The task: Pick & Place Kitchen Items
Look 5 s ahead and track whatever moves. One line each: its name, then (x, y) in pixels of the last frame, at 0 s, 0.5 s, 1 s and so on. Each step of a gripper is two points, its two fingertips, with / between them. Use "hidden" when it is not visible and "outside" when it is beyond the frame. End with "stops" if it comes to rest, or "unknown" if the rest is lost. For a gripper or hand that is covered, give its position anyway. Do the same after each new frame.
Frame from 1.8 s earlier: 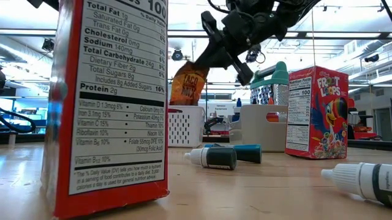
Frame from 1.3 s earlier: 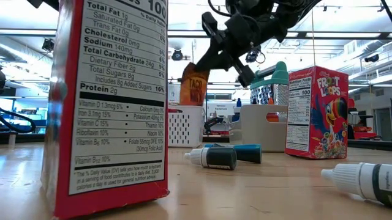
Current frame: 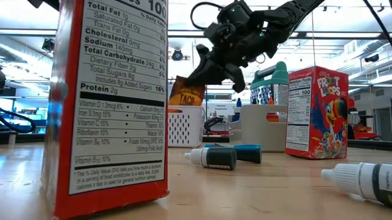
orange taco seasoning packet: (186, 100) (182, 104) (179, 108) stops
red Froot Loops box: (317, 114) (317, 114) (317, 114) (317, 114) (317, 114) (318, 114) (320, 115) (319, 114) (317, 115) (314, 114) (305, 106)
robot's left gripper: (137, 54)/(139, 48) (137, 54)/(139, 48) (138, 52)/(140, 46) (140, 49)/(142, 42) (139, 50)/(143, 42) (139, 50)/(143, 41) (142, 46)/(146, 36) stops
robot's right gripper: (185, 85)/(184, 85) (185, 88)/(184, 87) (188, 34)/(186, 34) (219, 16)/(213, 21) (261, 39)/(245, 46) (323, 68)/(302, 76) (316, 69)/(294, 72) (332, 49)/(310, 57) (330, 74)/(310, 78) (330, 75)/(303, 77) (336, 89)/(307, 91)

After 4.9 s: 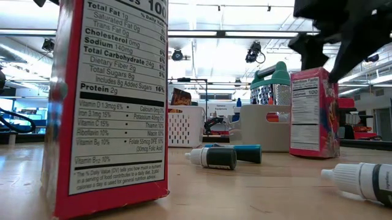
red Froot Loops box: (314, 114) (266, 74) (215, 50) (183, 64) (182, 92) (177, 88) (176, 88) hidden hidden hidden hidden
robot's left gripper: (143, 44)/(146, 35) (144, 41)/(148, 30) (154, 16)/outside (172, 34)/(169, 18) (181, 61)/(179, 50) (181, 72)/(181, 63) (181, 71)/(182, 65) (158, 37)/(159, 31) (134, 55)/(138, 53) (139, 75)/(144, 76) (117, 101)/(124, 101)
robot's right gripper: (332, 83)/(304, 86) (313, 78)/(299, 81) (235, 33)/(232, 39) (194, 56)/(195, 60) (192, 75)/(193, 78) (191, 74)/(192, 76) (192, 71)/(193, 74) (210, 38)/(212, 47) (206, 38)/(209, 47) (209, 40)/(212, 50) (211, 43)/(214, 52)

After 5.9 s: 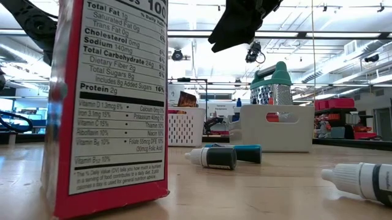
robot's left gripper: (108, 102)/(117, 103) (106, 96)/(121, 98) (139, 57)/(148, 53) (148, 19)/(151, 7) (100, 39)/(104, 21) (12, 59)/(21, 41) outside outside outside outside (31, 71)/(21, 45)
robot's right gripper: (209, 42)/(212, 50) (209, 42)/(212, 50) (208, 41)/(211, 49) (207, 39)/(209, 47) (205, 37)/(209, 47) (205, 37)/(209, 47) (203, 34)/(205, 42) (198, 26)/(199, 34) (196, 24)/(197, 30) stops

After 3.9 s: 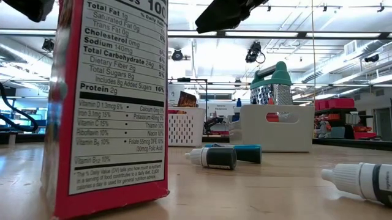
robot's left gripper: outside outside (23, 70)/(15, 47) outside outside outside outside (60, 27)/(60, 26) (76, 40)/(77, 40) (83, 80)/(84, 79) (70, 105)/(73, 104)
robot's right gripper: (196, 24)/(197, 30) (196, 24)/(197, 30) (196, 24)/(197, 30) (196, 24)/(197, 30) (196, 23)/(197, 30) (196, 21)/(196, 29) (195, 18)/(195, 27) (193, 14)/(193, 22) stops

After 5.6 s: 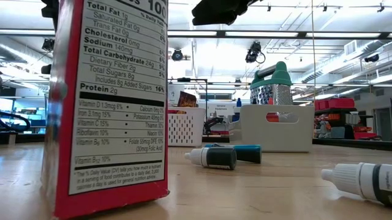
red Froot Loops box: (107, 89) (107, 89) (107, 89) (107, 89) (107, 89) (107, 89) (106, 92) (113, 76) (126, 45) (129, 67) (128, 99)
robot's left gripper: (74, 101)/(82, 101) (94, 69)/(101, 65) (133, 28)/(132, 18) (146, 11)/outside outside outside (144, 30)/(122, 15) outside (136, 6)/(136, 6) (117, 39)/(117, 39) (126, 82)/(126, 82)
robot's right gripper: (193, 13)/(192, 22) (193, 15)/(193, 23) (193, 15)/(194, 24) (202, 26)/(204, 38) (227, 32)/(227, 44) (251, 17)/(246, 32) (246, 10)/(242, 27) (243, 6)/(239, 24) (238, 5)/(236, 22) (236, 1)/(233, 19) (236, 1)/(233, 19)

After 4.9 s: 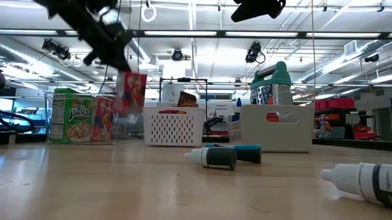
red Froot Loops box: (130, 94) (123, 118) (120, 119) (117, 119) (111, 120) stops
robot's left gripper: (129, 72)/(129, 72) (121, 96)/(121, 96) (116, 100)/(120, 99) (120, 91)/(126, 89) (123, 52)/(127, 46) (121, 25)/(120, 19) (123, 23)/(120, 17) (127, 21)/(124, 15) (127, 21)/(124, 15) (128, 18)/(125, 12) (128, 12)/(125, 7)
robot's right gripper: (236, 1)/(233, 19) (236, 1)/(233, 19) (236, 1)/(233, 19) (236, 2)/(233, 19) outside/(224, 9) outside (244, 15)/(243, 34) outside outside outside outside

